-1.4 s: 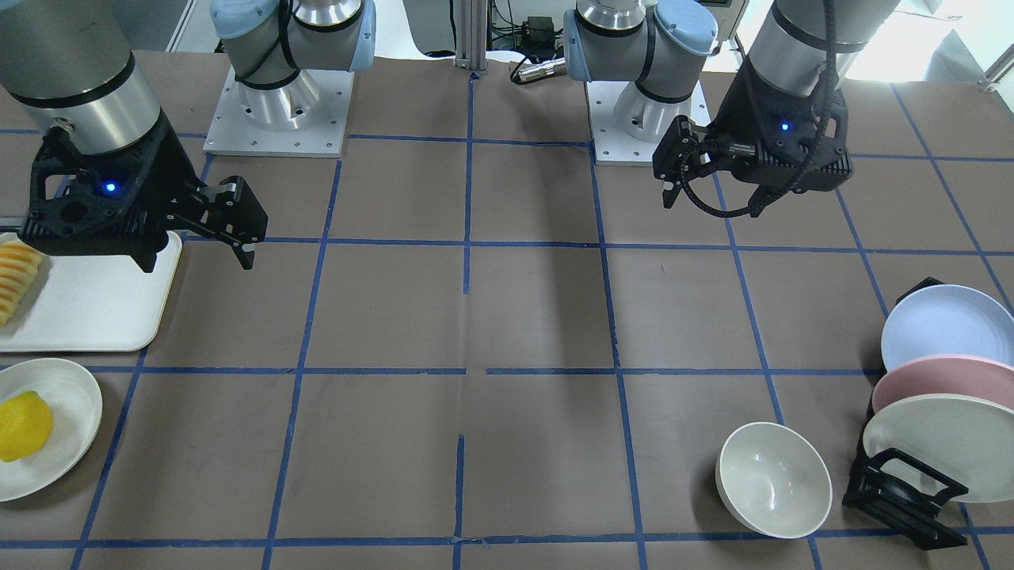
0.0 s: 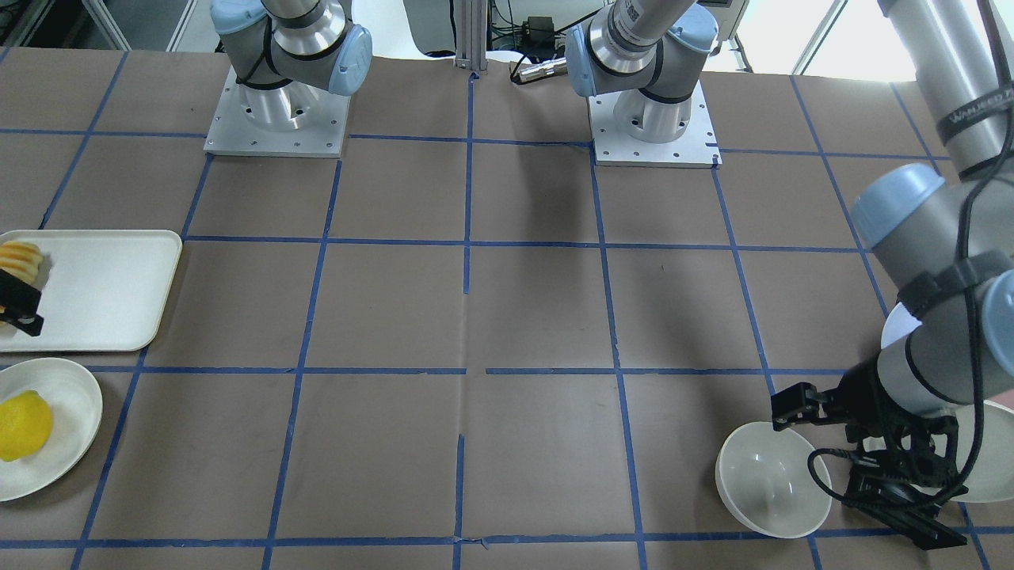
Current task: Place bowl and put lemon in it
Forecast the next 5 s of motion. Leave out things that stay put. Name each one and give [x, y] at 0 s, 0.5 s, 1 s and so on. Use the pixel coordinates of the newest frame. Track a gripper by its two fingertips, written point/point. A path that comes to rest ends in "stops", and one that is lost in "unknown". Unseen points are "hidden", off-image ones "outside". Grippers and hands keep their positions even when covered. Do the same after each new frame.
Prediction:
white bowl: [773, 480] [773, 480] [767, 477] [707, 452] [647, 427] [589, 403] [544, 386] [499, 369] [472, 359] stops
yellow lemon: [22, 426] [22, 426] [24, 424] [37, 405] [51, 387] [74, 370] [168, 369] [261, 367] [349, 364] [427, 360] [468, 359]
robot's left gripper: [843, 433]/[776, 423] [843, 470]/[779, 456] [839, 472]/[785, 465] [805, 467]/[792, 466] [778, 460]/[778, 460] [611, 393]/[611, 393] [518, 346]/[518, 346] [518, 355]/[518, 355] [546, 367]/[517, 368] [644, 326]/[579, 324] [701, 262]/[626, 257]
robot's right gripper: [41, 329]/outside [26, 403]/outside [64, 421]/outside [43, 414]/outside [23, 387]/outside [125, 358]/[70, 366] [248, 356]/[199, 360] [311, 357]/[265, 360] [369, 355]/[326, 356] [439, 356]/[399, 355] [499, 355]/[462, 356]

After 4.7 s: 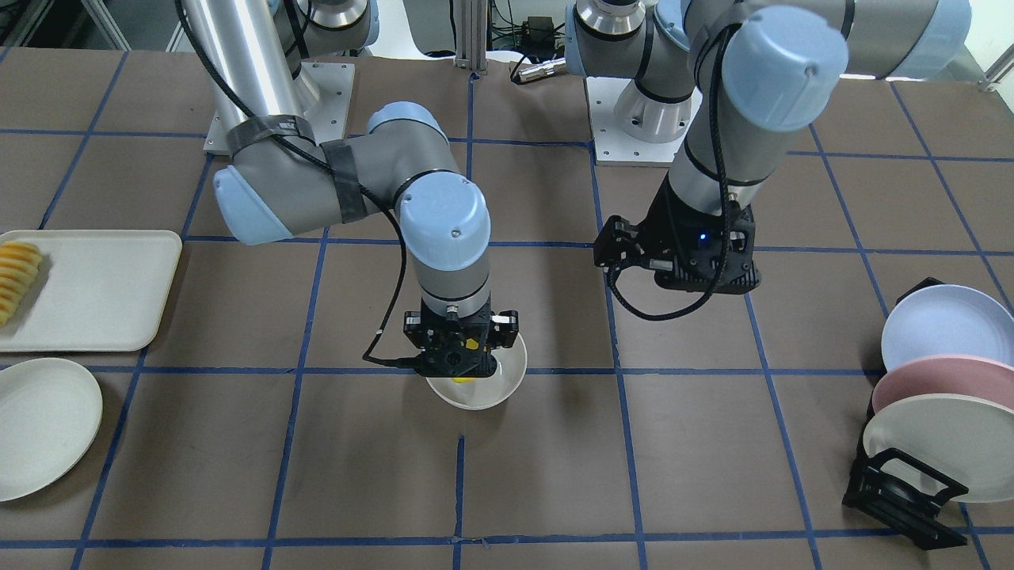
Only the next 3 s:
robot's left gripper: [680, 290]/[609, 285] [704, 249]/[628, 244] [717, 235]/[639, 230] [743, 225]/[665, 223] stops
robot's right gripper: [480, 353]/[441, 352] [500, 356]/[463, 357] [503, 351]/[444, 353] [421, 305]/[350, 300] [335, 207]/[258, 199] [326, 213]/[242, 215] [315, 214]/[230, 215]

